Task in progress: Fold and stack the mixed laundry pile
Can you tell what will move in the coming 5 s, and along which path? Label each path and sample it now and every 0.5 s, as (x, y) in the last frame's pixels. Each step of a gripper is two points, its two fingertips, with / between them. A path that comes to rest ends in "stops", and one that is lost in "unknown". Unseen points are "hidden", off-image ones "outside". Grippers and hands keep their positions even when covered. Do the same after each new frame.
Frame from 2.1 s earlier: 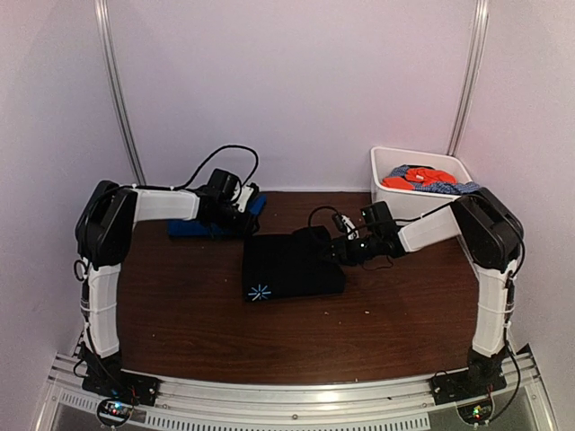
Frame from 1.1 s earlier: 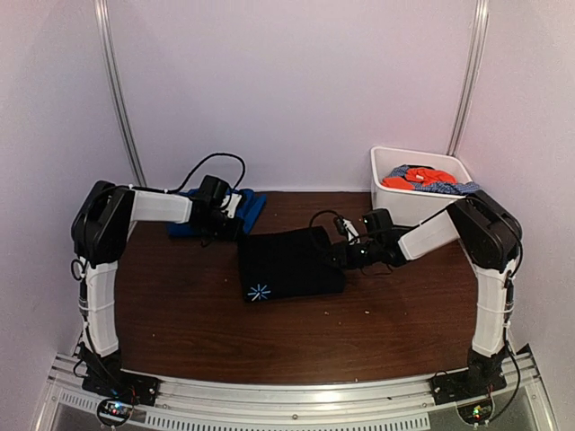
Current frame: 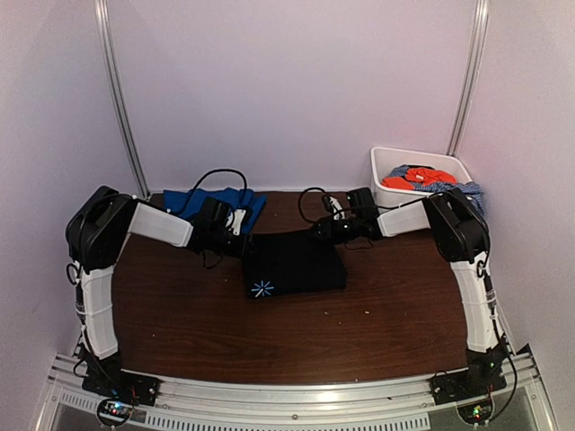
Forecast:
black folded T-shirt with blue starburst: (293, 263) (292, 263) (292, 263) (291, 263) (288, 264) (275, 267) (265, 269) (219, 261) (232, 268) (248, 275) (259, 280)
robot's left gripper: (249, 249)/(260, 250) (211, 239)/(232, 233) (205, 258)/(226, 250) (203, 276)/(223, 265) (226, 277)/(244, 261) (238, 276)/(252, 256) (240, 273)/(240, 273) (184, 255)/(185, 255) (147, 195)/(148, 195) (270, 279)/(272, 280) (296, 264)/(326, 266)
robot's right gripper: (309, 233)/(316, 235) (270, 242)/(279, 232) (256, 301)/(261, 288) (255, 296)/(256, 293) (250, 284)/(250, 283) (235, 280)/(235, 279) (232, 296)/(235, 286) (280, 262)/(293, 243) (323, 257)/(337, 242) (356, 245)/(371, 234) (369, 243)/(388, 237)

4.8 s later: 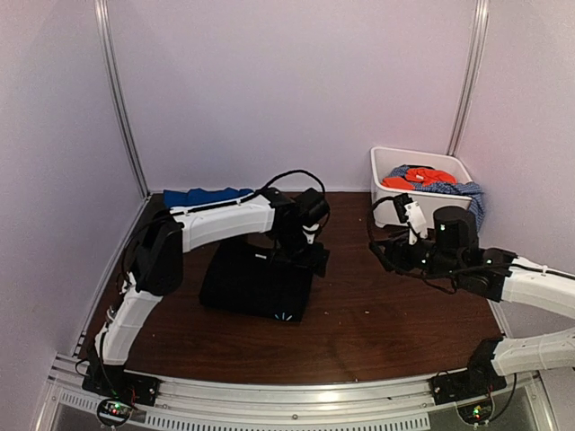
black folded T-shirt with blue starburst: (259, 280) (259, 280) (259, 280) (259, 279) (261, 279) (268, 276) (280, 269) (280, 270) (282, 271) (292, 268) (292, 268)
robot's left gripper: (297, 272)/(324, 276) (230, 227)/(256, 222) (209, 253)/(235, 250) (206, 252)/(232, 250) (202, 253)/(229, 252) (205, 271)/(229, 270) (201, 265)/(221, 255) (203, 259)/(220, 248) (206, 271)/(223, 257) (210, 270)/(226, 255) (238, 273)/(253, 254)
robot's right gripper: (370, 245)/(389, 237) (332, 250)/(346, 248) (299, 246)/(310, 247) (297, 259)/(304, 259) (305, 242)/(305, 242) (319, 252)/(319, 252) (285, 234)/(298, 225) (237, 295)/(245, 280) (232, 304)/(241, 285) (252, 291)/(254, 286) (249, 283)/(251, 279)

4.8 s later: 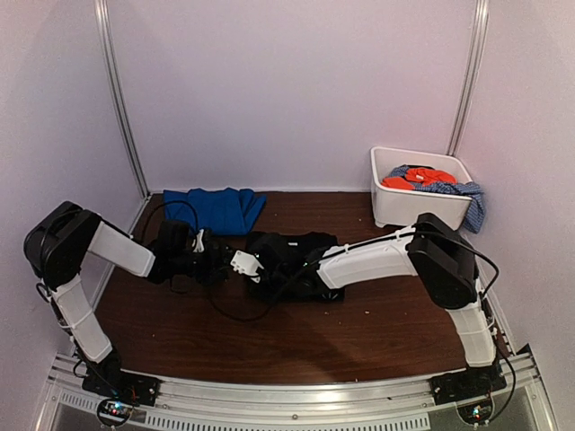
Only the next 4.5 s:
black folded T-shirt with blue starburst: (294, 268) (289, 268) (287, 258) (280, 234) (264, 213) (244, 208) (226, 208) (207, 208) stops
robot's left gripper: (228, 273)/(244, 256) (250, 271)/(262, 252) (261, 257)/(262, 256) (261, 215)/(262, 215) (240, 196)/(241, 196) (226, 170)/(227, 170) (191, 189)/(191, 189) (163, 203)/(180, 197) (155, 209)/(175, 195) (162, 175)/(189, 171)
robot's right gripper: (250, 282)/(252, 278) (247, 282)/(249, 278) (251, 283)/(260, 267) (296, 258)/(320, 237) (309, 261)/(335, 241) (310, 260)/(337, 240) (310, 258)/(338, 239) (309, 263)/(336, 243) (310, 260)/(337, 242) (360, 209)/(387, 205)

